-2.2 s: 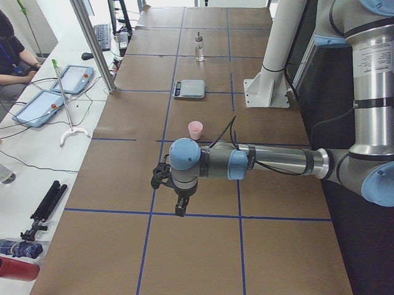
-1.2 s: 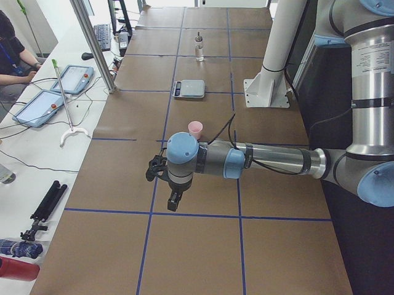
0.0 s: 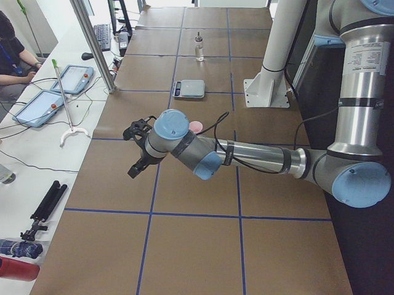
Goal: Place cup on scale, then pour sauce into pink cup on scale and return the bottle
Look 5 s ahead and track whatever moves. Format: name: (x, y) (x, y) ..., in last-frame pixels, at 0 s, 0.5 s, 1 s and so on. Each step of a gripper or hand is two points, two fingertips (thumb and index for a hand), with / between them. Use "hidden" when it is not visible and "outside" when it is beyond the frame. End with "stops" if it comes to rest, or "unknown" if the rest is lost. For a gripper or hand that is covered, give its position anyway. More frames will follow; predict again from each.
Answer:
pink cup: (195, 130) (195, 130) (195, 130) (195, 130) (195, 130) (195, 130) (195, 129) (195, 126) (193, 115) (188, 92) (186, 81)
left gripper: (130, 176)/(137, 170) (150, 162)/(155, 157) (169, 148)/(173, 144) (187, 137)/(190, 133) (199, 135)/(200, 130) (198, 135)/(199, 130) (198, 134)/(199, 129) (197, 130)/(198, 126) (195, 118)/(196, 115) (190, 95)/(191, 92) (188, 83)/(189, 80)

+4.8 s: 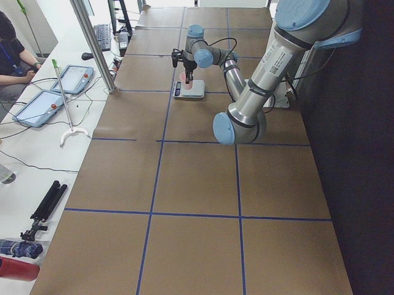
left gripper: (188, 83)/(188, 80) (188, 83)/(189, 80) (189, 83)/(190, 80) (190, 83)/(191, 80) (192, 84)/(193, 81) (193, 85)/(195, 81) (193, 85)/(194, 80) (176, 102)/(184, 95) (162, 126)/(176, 117) (150, 153)/(168, 142) (145, 167)/(164, 155)

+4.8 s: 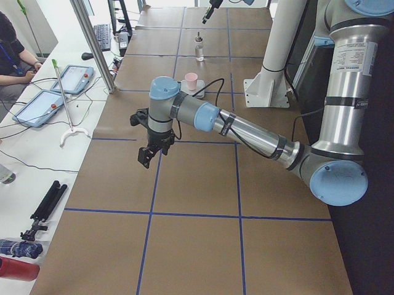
right gripper: (204, 23)/(203, 20) (204, 34)/(203, 29) (205, 44)/(204, 38) (204, 48)/(203, 41) (204, 52)/(203, 44) (203, 55)/(202, 47) (200, 56)/(200, 48) (198, 56)/(197, 49) (196, 55)/(196, 49) (195, 55)/(195, 50) (194, 53)/(194, 48)

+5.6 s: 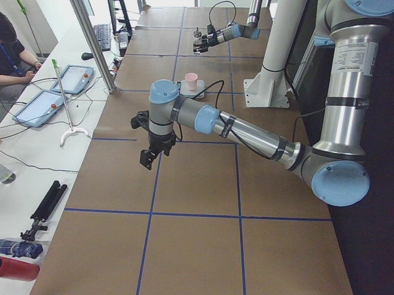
clear glass sauce bottle: (198, 43) (198, 44) (198, 44) (198, 45) (195, 47) (193, 50) (191, 52) (191, 54) stops
left gripper: (147, 169)/(166, 155) (147, 170)/(166, 156) (148, 171)/(167, 157) (149, 172)/(168, 158) (151, 174)/(169, 160) (152, 175)/(171, 161) (153, 176)/(172, 162) (154, 177)/(172, 162) (154, 178)/(173, 163) stops
right gripper: (194, 50)/(194, 45) (194, 52)/(194, 45) (193, 54)/(194, 46) (193, 55)/(194, 46) (191, 56)/(192, 46) (189, 56)/(191, 45) (189, 58)/(190, 46) (190, 60)/(189, 47) (191, 62)/(188, 49) (190, 63)/(186, 48) (189, 62)/(185, 46)
human hand on the left: (33, 71)/(35, 74) (33, 72)/(35, 75) (33, 73)/(35, 76) (33, 74)/(35, 77) (33, 76)/(35, 78) (32, 77)/(34, 80) (32, 79)/(34, 81) (31, 80)/(33, 82) (30, 81)/(33, 84) outside outside

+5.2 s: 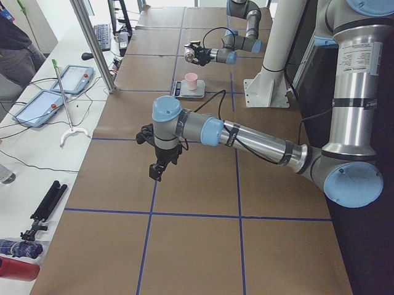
clear glass sauce bottle: (189, 55) (187, 54) (186, 52) stops
left gripper: (156, 180)/(174, 165) (157, 181)/(174, 165) (157, 182)/(175, 166) (158, 182)/(176, 166) (159, 182)/(176, 166) (160, 183)/(177, 166) (162, 184)/(178, 167) (163, 185)/(179, 168) (164, 186)/(180, 169) stops
right gripper: (189, 61)/(185, 45) (188, 60)/(183, 44) (187, 59)/(181, 42) (186, 58)/(180, 41) (186, 58)/(179, 41) stops

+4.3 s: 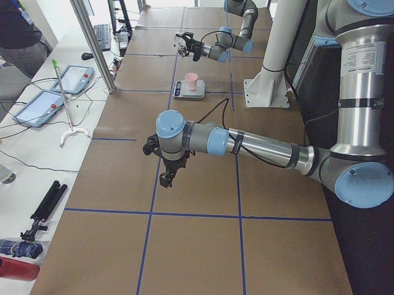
clear glass sauce bottle: (182, 49) (184, 50) (185, 52) (187, 53) (188, 55) (188, 55) (188, 55) (188, 55) (191, 52) (194, 49) (197, 46)
right gripper: (183, 55)/(175, 36) (185, 56)/(177, 38) (186, 58)/(179, 40) (187, 59)/(180, 41) (188, 60)/(182, 42) (189, 61)/(182, 43) (189, 61)/(182, 43) (189, 61)/(182, 43) (190, 59)/(186, 42) (191, 56)/(189, 42) (193, 54)/(193, 41)

